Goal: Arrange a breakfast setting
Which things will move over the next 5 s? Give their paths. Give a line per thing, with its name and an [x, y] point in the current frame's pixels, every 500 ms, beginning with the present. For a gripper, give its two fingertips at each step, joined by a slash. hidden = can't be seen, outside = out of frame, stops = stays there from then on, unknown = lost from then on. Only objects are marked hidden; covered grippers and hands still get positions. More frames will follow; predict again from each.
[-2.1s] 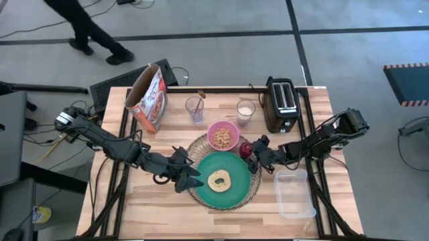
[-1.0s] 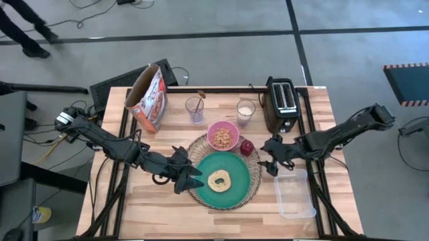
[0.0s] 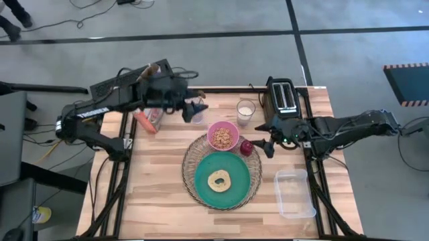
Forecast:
gold spoon: [198, 104] [198, 104] [198, 104] [198, 104] [199, 105] [199, 105] [200, 106] [200, 105] [199, 103] [197, 98] [192, 114]
robot's left gripper: [201, 97]/[208, 107] [200, 89]/[207, 101] [200, 87]/[204, 101] [201, 88]/[204, 101] [202, 93]/[204, 103] [202, 96]/[202, 100] [202, 97]/[202, 99] [202, 99]/[202, 99] [200, 93]/[200, 94] [194, 86]/[194, 86] [192, 99]/[192, 99]
robot's right gripper: [250, 142]/[255, 129] [254, 138]/[258, 124] stops

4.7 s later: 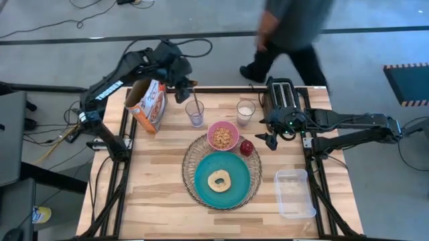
gold spoon: [196, 96] [190, 126] [186, 151] [190, 157] [195, 152] stops
robot's left gripper: [192, 85]/[192, 86] [188, 113]/[188, 114] [185, 142]/[185, 142] [190, 144]/[190, 145] [194, 140]/[194, 141] [197, 141]/[197, 141] [194, 142]/[195, 142] [193, 143]/[194, 144] [197, 138]/[198, 139] [200, 138]/[200, 138] [198, 134]/[200, 138]

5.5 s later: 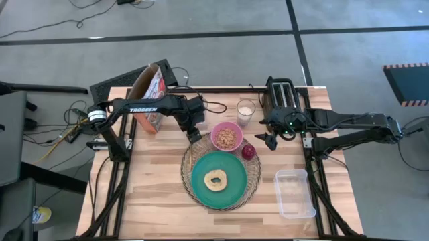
robot's left gripper: [194, 134]/[197, 138] [189, 136]/[194, 139] [189, 144]/[194, 147] stops

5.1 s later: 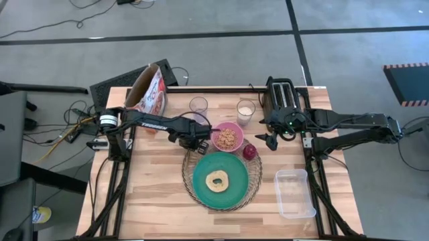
robot's left gripper: [190, 147]/[191, 147] [189, 148]/[190, 148] [189, 147]/[193, 149] [191, 147]/[191, 147] [191, 146]/[191, 146] [197, 146]/[197, 146] [199, 149]/[199, 149] [198, 151]/[198, 151] [194, 151]/[199, 154] [196, 130]/[199, 134] [180, 125]/[180, 125]
robot's right gripper: [255, 136]/[260, 122] [255, 136]/[260, 122] [255, 136]/[259, 122] [255, 136]/[259, 122] [255, 136]/[259, 122] [255, 136]/[259, 122] [255, 136]/[259, 122] [255, 136]/[259, 122] [255, 136]/[259, 122] [251, 130]/[256, 118] [259, 117]/[259, 113]

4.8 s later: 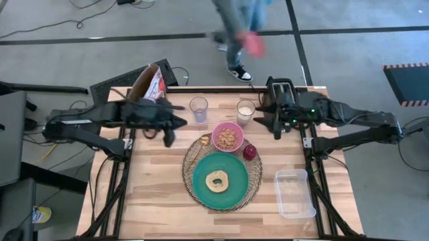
robot's left gripper: [188, 123]/[188, 123] [165, 126]/[165, 126] [157, 132]/[157, 132] [161, 136]/[161, 136] [162, 138]/[162, 138] [168, 145]/[168, 145] stops
robot's right gripper: [253, 119]/[256, 109] [269, 117]/[269, 116] [273, 121]/[273, 116] [279, 127]/[279, 122] [273, 133]/[273, 128] [269, 138]/[269, 133] stops

